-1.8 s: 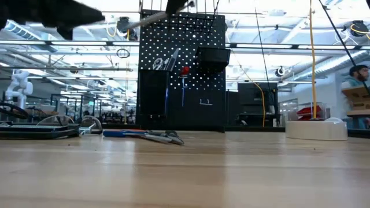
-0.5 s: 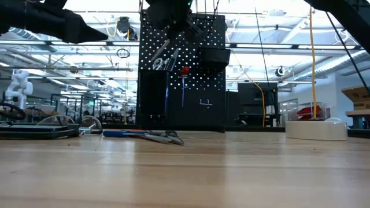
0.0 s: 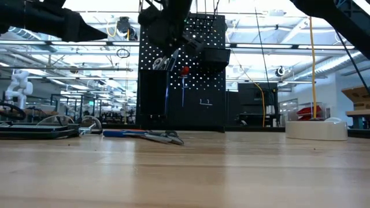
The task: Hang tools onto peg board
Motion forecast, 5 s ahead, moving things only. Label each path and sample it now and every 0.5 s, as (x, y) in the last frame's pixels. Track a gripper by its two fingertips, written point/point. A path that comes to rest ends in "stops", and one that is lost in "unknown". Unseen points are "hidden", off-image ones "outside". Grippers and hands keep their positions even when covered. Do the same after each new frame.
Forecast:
silver wrench: (160, 62) (156, 66) (156, 78) hidden hidden hidden hidden hidden hidden hidden hidden
robot's left gripper: (107, 36)/(107, 36) (108, 35)/(108, 35) (108, 35)/(108, 35) (108, 30)/(108, 30) (108, 20)/(108, 20) (103, 28)/(103, 28) (91, 47)/(91, 47) (81, 21)/(81, 21) (53, 1)/(53, 1) outside outside
robot's right gripper: (169, 55)/(169, 54) (162, 57)/(161, 56) (164, 58)/(159, 54) (165, 53)/(159, 46) (191, 53)/(189, 49) (183, 78)/(184, 77) (172, 89)/(182, 90) (171, 94)/(183, 99) (170, 101)/(183, 107) (173, 110)/(187, 114) (173, 119)/(186, 122)

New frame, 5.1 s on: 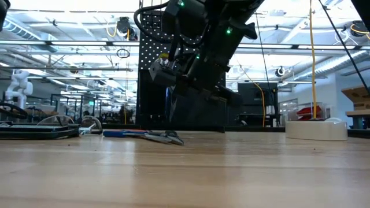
black-handled pliers: (166, 137) (166, 137) (166, 137) (176, 137) (165, 83) (138, 54) (135, 46) (140, 41) (142, 42) (143, 50) (144, 55)
robot's right gripper: (173, 119)/(186, 122) (173, 119)/(186, 122) (165, 130)/(179, 134) (181, 144)/(183, 144) (166, 74)/(167, 74) (142, 48)/(143, 49) (152, 21)/(152, 21) (156, 23)/(157, 23) (152, 31)/(153, 31) (156, 34)/(157, 34) (157, 40)/(157, 40)

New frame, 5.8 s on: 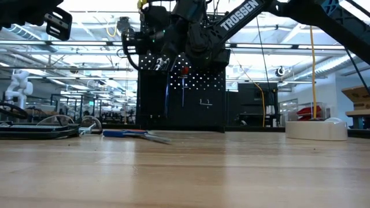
robot's right gripper: (143, 44)/(155, 43) (121, 42)/(134, 41) (120, 40)/(122, 40) (128, 50)/(128, 50) (144, 48)/(144, 48) (160, 43)/(160, 43) (151, 56)/(151, 56) (153, 41)/(153, 41) (123, 40)/(123, 40) (125, 55)/(125, 55) (137, 60)/(137, 60)

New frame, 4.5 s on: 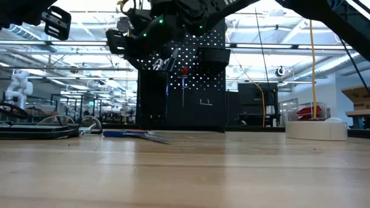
black-handled pliers: (145, 64) (145, 65) (145, 65) (145, 65) (145, 65) (145, 65) (148, 63) (151, 67) (153, 76) (153, 81) hidden
robot's left gripper: outside outside (90, 22)/(90, 22) (111, 44)/(111, 44) (121, 69)/(121, 69) (134, 69)/(134, 69) (143, 51)/(143, 51) (157, 56)/(157, 56) (158, 64)/(158, 64) (158, 64)/(158, 64) (151, 70)/(155, 65)
robot's right gripper: (125, 55)/(125, 55) (137, 60)/(137, 60) (147, 43)/(147, 43) (214, 43)/(214, 43) (220, 82)/(220, 82) (199, 60)/(199, 60) (203, 40)/(203, 40) stops

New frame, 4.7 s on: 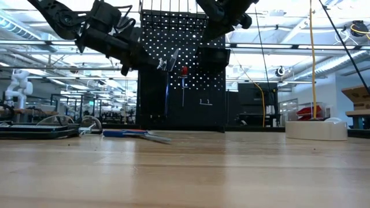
blue and red scissors: (136, 136) (136, 136) (136, 136) (136, 136) (136, 136) (136, 136) (136, 136) (136, 136) (134, 136) (144, 126) (152, 109)
robot's left gripper: (158, 66)/(159, 65) (146, 63)/(148, 58) (115, 10)/(111, 5) outside outside outside outside outside outside outside outside
robot's right gripper: (204, 41)/(204, 41) (203, 41)/(203, 41) (203, 41)/(203, 41) (202, 42)/(202, 42) (184, 47)/(184, 47) (161, 79)/(161, 79) (158, 99)/(161, 100) (138, 120)/(150, 122) (138, 143)/(148, 141) (147, 146)/(150, 145) (150, 108)/(153, 108)

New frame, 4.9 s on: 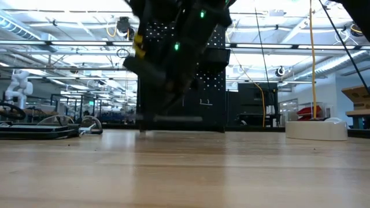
blue and red scissors: (153, 118) (149, 73) (155, 45) (152, 32) (136, 39) (121, 28) (125, 35) (130, 42) (132, 46) stops
robot's left gripper: outside outside outside outside outside (80, 4)/(80, 4) (80, 7)/(80, 7) (80, 8)/(80, 8) (89, 20)/(89, 20) (109, 34)/(109, 34) (121, 38)/(121, 38)
robot's right gripper: (150, 119)/(153, 119) (152, 74)/(155, 74) (183, 47)/(186, 48) (150, 26)/(152, 28) (139, 38)/(141, 39) (129, 32)/(131, 32) (136, 46)/(138, 46) (138, 48)/(141, 48) (138, 48)/(141, 48) (137, 47)/(139, 46) (140, 48)/(142, 47)

